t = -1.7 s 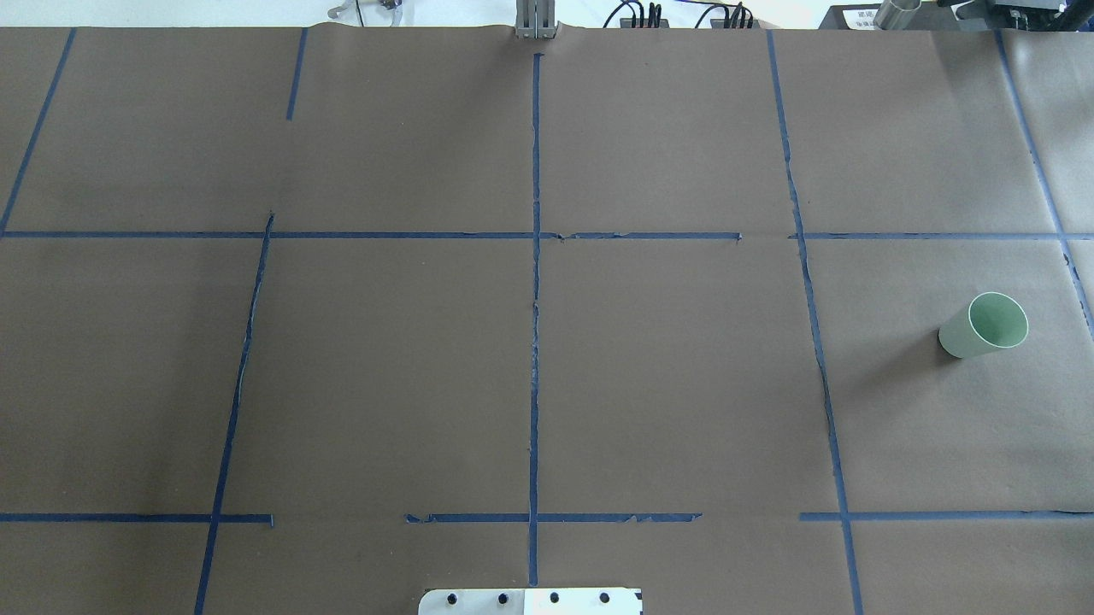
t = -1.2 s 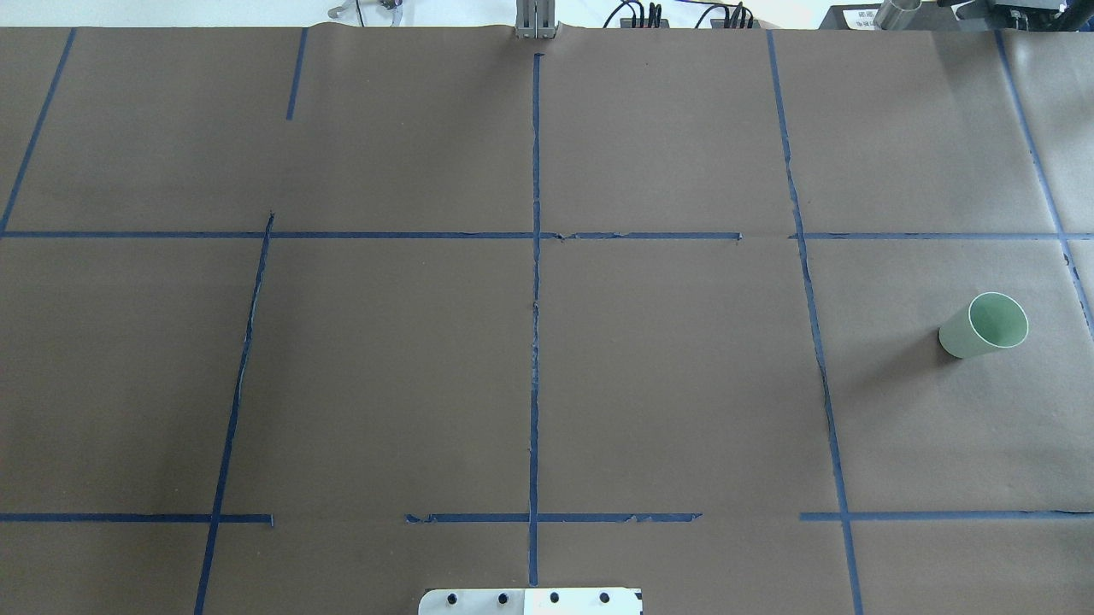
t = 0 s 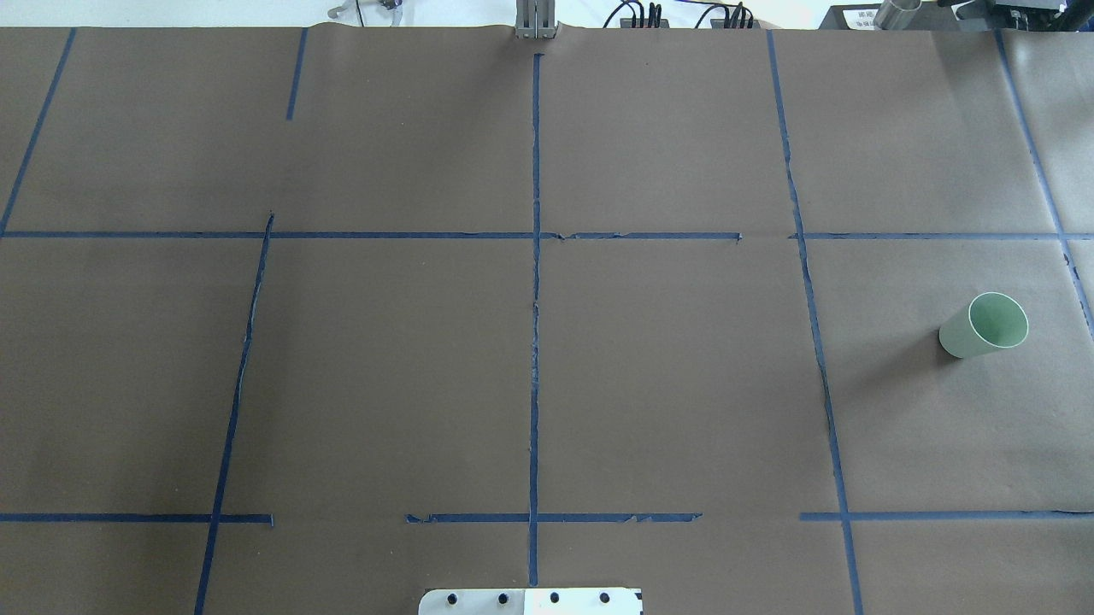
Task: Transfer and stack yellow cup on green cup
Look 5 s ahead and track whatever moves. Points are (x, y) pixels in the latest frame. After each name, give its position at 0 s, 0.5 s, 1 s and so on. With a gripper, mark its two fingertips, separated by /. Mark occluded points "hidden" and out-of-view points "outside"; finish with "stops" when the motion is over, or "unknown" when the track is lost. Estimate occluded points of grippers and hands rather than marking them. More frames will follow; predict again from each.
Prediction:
robot's left gripper: outside outside outside/(9, 306) outside/(30, 302) outside/(15, 311) outside outside outside outside outside outside

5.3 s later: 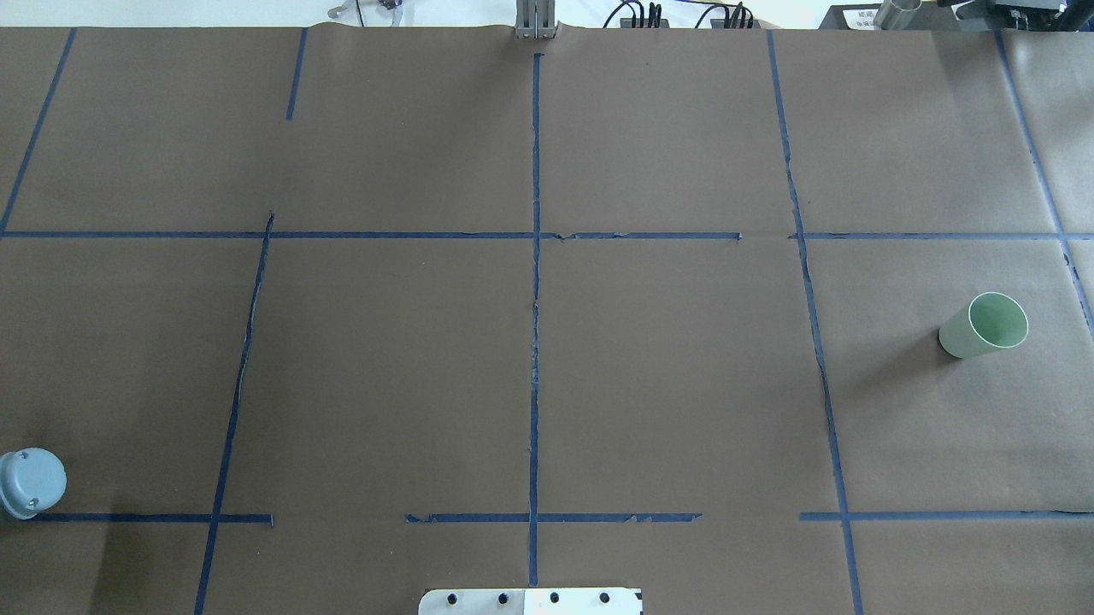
yellow cup: hidden hidden hidden hidden hidden (256, 199) (404, 220) (485, 269) (514, 307) (534, 333) (554, 359)
robot's left gripper: outside outside outside outside (62, 260)/(113, 240) (248, 186)/(298, 185) (411, 214)/(454, 233) (483, 271)/(516, 304) (521, 322)/(548, 362) (545, 359)/(572, 401) (555, 362)/(582, 406)
robot's right gripper: outside outside outside outside (1062, 290)/outside (1001, 259)/(1053, 246) (876, 235)/(930, 229) (726, 263)/(783, 260) (627, 307)/(690, 307) (583, 332)/(648, 332) (566, 345)/(633, 347)

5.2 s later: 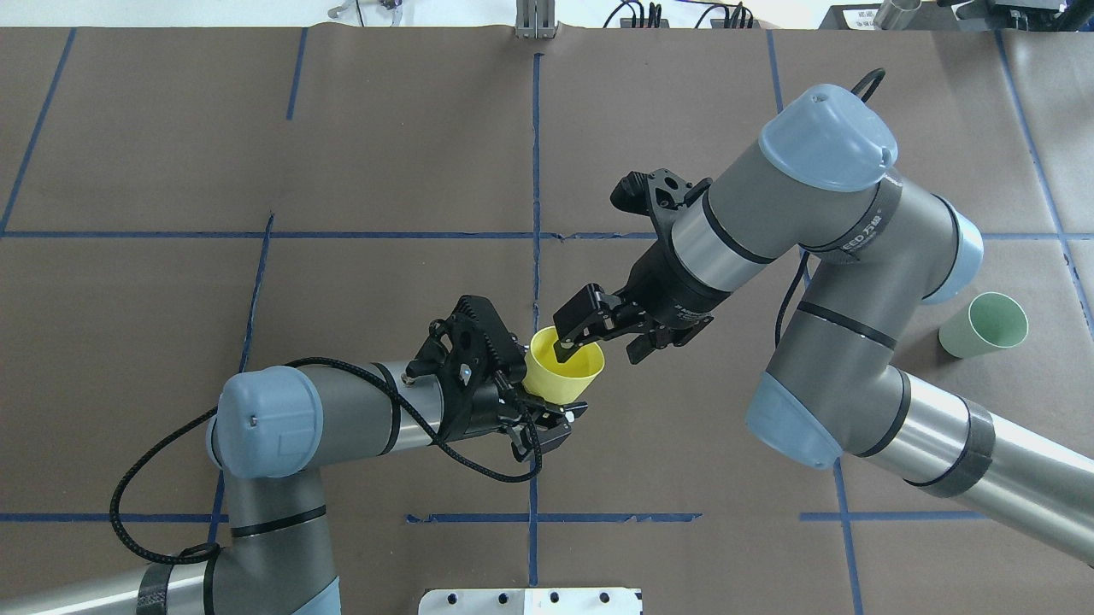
yellow cup: (561, 367) (560, 364) (559, 360) (561, 358) (566, 356) (590, 335) (671, 266) (827, 201) (956, 207) (988, 239) (1020, 271)
robot's left gripper: (557, 362)/(584, 407) (562, 361)/(590, 406) (565, 348)/(597, 399) (557, 328)/(603, 390) (560, 328)/(606, 390) (562, 327)/(609, 390) (565, 327)/(613, 390) (565, 332)/(616, 392) (561, 327)/(616, 376) (518, 295)/(577, 332) (415, 244)/(476, 270)
robot's right gripper: (563, 354)/(630, 356) (559, 372)/(619, 373) (567, 377)/(605, 377) (583, 378)/(590, 378) (587, 368)/(592, 368) (602, 346)/(605, 346) (688, 275)/(691, 276) (854, 203)/(857, 204) (1019, 227)/(1023, 228) (1071, 271)/(1075, 271) (1070, 282)/(1074, 282)

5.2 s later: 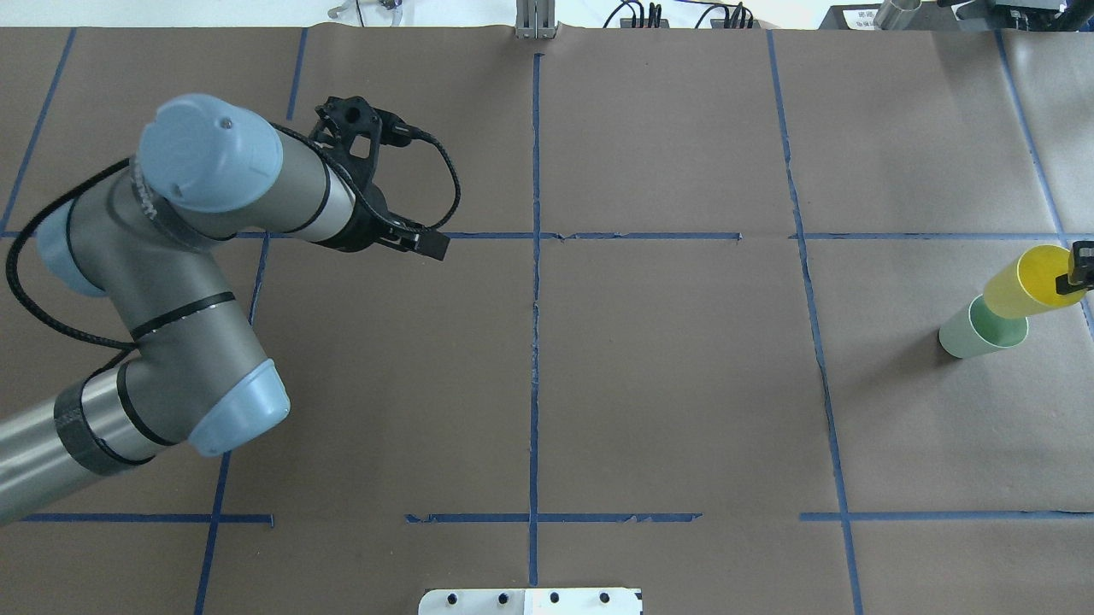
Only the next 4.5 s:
yellow cup: (1031, 282) (1027, 297) (998, 319) stops
robot's left gripper: (377, 230)/(439, 251) (318, 222)/(384, 236) (310, 218)/(377, 231) (279, 218)/(344, 234) (142, 189)/(203, 216) outside outside outside outside outside
robot's right gripper: (1069, 287)/(1072, 288) (1064, 304)/(1067, 304) (1058, 315)/(1068, 317) (1033, 316)/(1092, 322) (1090, 288)/outside outside outside outside outside outside

